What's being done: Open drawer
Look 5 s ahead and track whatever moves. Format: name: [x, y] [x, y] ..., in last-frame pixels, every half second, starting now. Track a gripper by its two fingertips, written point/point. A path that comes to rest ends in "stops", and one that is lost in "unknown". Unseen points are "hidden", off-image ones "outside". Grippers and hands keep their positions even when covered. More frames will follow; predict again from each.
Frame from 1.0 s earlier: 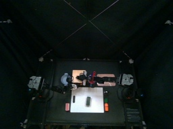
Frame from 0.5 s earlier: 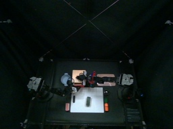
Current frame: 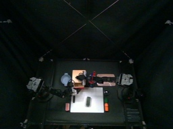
robot's left gripper: [79, 91]/[81, 92] [78, 94]/[81, 95] [78, 97]/[81, 98] [78, 96]/[80, 97] [77, 94]/[80, 95] [78, 92]/[81, 92] [79, 92]/[82, 92] [80, 93]/[83, 93] [79, 94]/[82, 94] [79, 92]/[82, 92] [79, 92]/[82, 91]

